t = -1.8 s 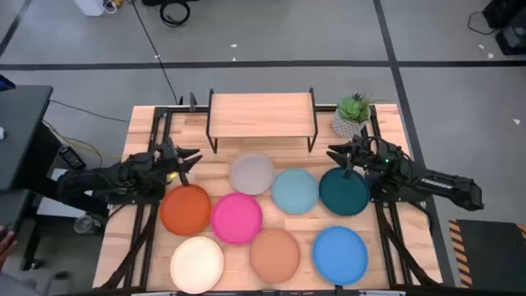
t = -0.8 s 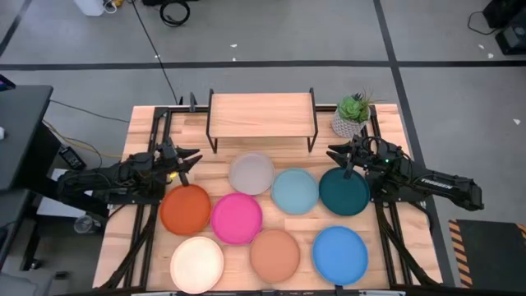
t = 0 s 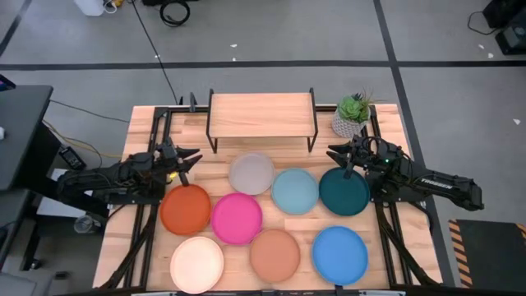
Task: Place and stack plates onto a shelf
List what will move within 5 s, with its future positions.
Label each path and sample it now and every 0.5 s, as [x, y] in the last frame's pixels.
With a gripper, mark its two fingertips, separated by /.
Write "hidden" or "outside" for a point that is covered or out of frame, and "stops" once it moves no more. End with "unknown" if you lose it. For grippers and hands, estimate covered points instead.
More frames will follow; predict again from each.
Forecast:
dark teal plate: [344, 192] [344, 192] [344, 192] [344, 192] [344, 192] [344, 192] [344, 192] [344, 192] [344, 192] [343, 190] [347, 179]
robot's left gripper: [200, 150]/[202, 155] [196, 143]/[196, 145] [171, 124]/[168, 127] [155, 114]/[152, 118] [154, 113]/[153, 118] [172, 115]/[172, 119] [174, 113]/[175, 117] stops
robot's right gripper: [327, 152]/[328, 146] [336, 134]/[337, 130] [364, 117]/[360, 115] [351, 114]/[349, 111] [321, 134]/[321, 130] [316, 153]/[318, 149] [328, 183]/[331, 176] [326, 208]/[328, 200] [329, 217]/[331, 210] [335, 214]/[335, 213] [341, 204]/[341, 203]

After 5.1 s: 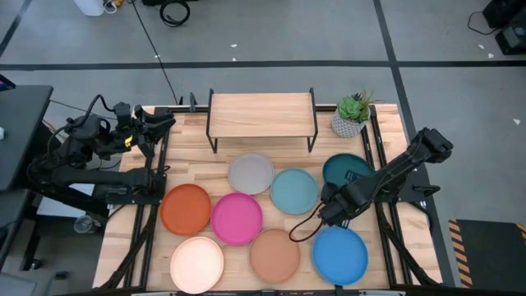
dark teal plate: [348, 177] [318, 142] [292, 113] stops
robot's left gripper: [176, 115]/[177, 120] [176, 115]/[178, 120] [176, 114]/[177, 119] [175, 114]/[177, 119] [176, 115]/[178, 120] [202, 142]/[203, 147] [204, 192]/[204, 197] [208, 192]/[207, 199] [218, 196]/[220, 201] [222, 197]/[224, 202] [223, 205]/[223, 205]
robot's right gripper: [343, 200]/[343, 199] [320, 165]/[320, 164] [293, 135]/[293, 134] [291, 134]/[291, 133] [292, 141]/[292, 135] [294, 144]/[295, 136] [295, 159]/[297, 151] [295, 167]/[298, 159] [294, 169]/[298, 161] [290, 170]/[293, 162] [289, 170]/[292, 162]

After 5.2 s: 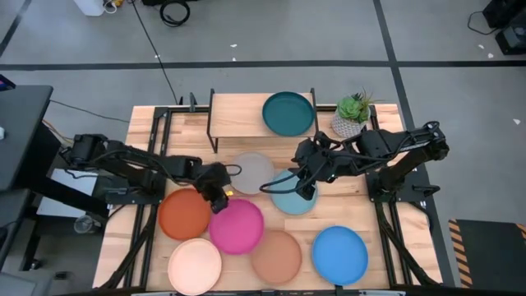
pink plate: [237, 226] [267, 184] [289, 130] [289, 109] [288, 114] stops
robot's left gripper: [227, 205]/[228, 206] [253, 162]/[254, 162] [272, 108]/[273, 109] [270, 96]/[270, 96] [269, 95]/[271, 97] [259, 102]/[261, 107] [225, 167]/[224, 172] [201, 195]/[200, 200] [200, 225]/[199, 230] [182, 252]/[182, 258] [170, 253]/[174, 257]
robot's right gripper: [289, 169]/[292, 161] [299, 138]/[305, 130] [301, 131]/[307, 123] [302, 128]/[308, 121] [302, 127]/[308, 120] [306, 128]/[312, 121] [307, 125]/[314, 119] [301, 128]/[307, 120] [295, 143]/[300, 136] [295, 142]/[300, 135] [290, 140]/[295, 131]

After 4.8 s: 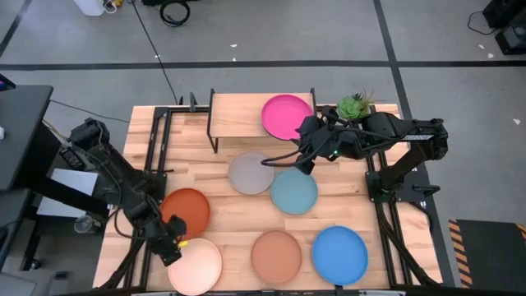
cream plate: [195, 266] [197, 268] [199, 269] [204, 258] [222, 198] [236, 145] [239, 114] stops
robot's left gripper: [170, 256]/[173, 260] [173, 250]/[177, 254] [178, 256]/[179, 257] [188, 255]/[189, 255] [211, 186]/[211, 186] [218, 130]/[219, 131] [222, 99]/[222, 100] [220, 101]/[221, 101] [217, 100]/[219, 102] [236, 94]/[239, 100] [236, 151]/[234, 158]
robot's right gripper: [291, 140]/[296, 132] [290, 139]/[295, 130] [290, 139]/[295, 130] [290, 136]/[295, 127] [290, 129]/[295, 121] [287, 127]/[292, 119] [287, 127]/[292, 119] [285, 125]/[290, 118] [285, 125]/[290, 118] [287, 127]/[292, 120] [294, 133]/[299, 126]

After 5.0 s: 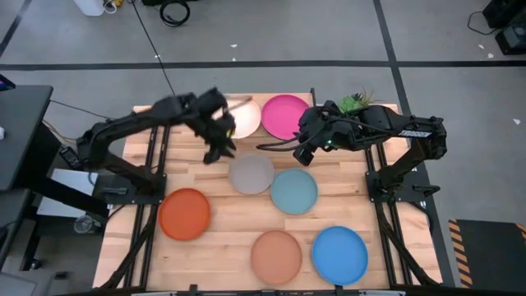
grey plate: [251, 173] [251, 173] [251, 173] [251, 173] [242, 129] [236, 117] stops
robot's left gripper: [236, 151]/[234, 158] [239, 181]/[237, 189] [238, 185]/[235, 192] [234, 198]/[233, 199] [238, 143]/[238, 144] [234, 136]/[234, 137] [234, 125]/[234, 133] [242, 121]/[244, 127] [253, 116]/[255, 122] [255, 110]/[258, 116] [254, 119]/[255, 126]
robot's right gripper: [294, 133]/[299, 126] [292, 134]/[297, 126] [287, 136]/[292, 128] [287, 137]/[291, 130] [287, 131]/[292, 124] [283, 129]/[288, 121] [283, 131]/[287, 123] [277, 127]/[281, 119] [275, 127]/[280, 119] [275, 127]/[279, 120] [281, 133]/[285, 125]

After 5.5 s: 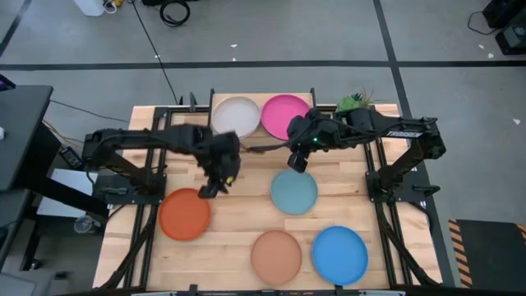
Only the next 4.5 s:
tan plate: [276, 257] [276, 257] [276, 257] [276, 257] [276, 257] [270, 253] [257, 200] [241, 135] [236, 118] [236, 117]
robot's left gripper: [231, 186]/[228, 193] [245, 203]/[246, 209] [253, 217]/[258, 221] [259, 233]/[264, 238] [257, 235]/[262, 240] [255, 233]/[255, 233] [247, 187]/[247, 187] [226, 116]/[226, 116] [219, 100]/[219, 100] [231, 90]/[235, 97]
robot's right gripper: [285, 146]/[288, 138] [288, 152]/[292, 144] [288, 153]/[292, 146] [293, 171]/[296, 164] [294, 168]/[297, 161] [293, 165]/[297, 158] [299, 156]/[303, 149] [299, 137]/[304, 130] [296, 120]/[301, 114] [295, 121]/[300, 114]

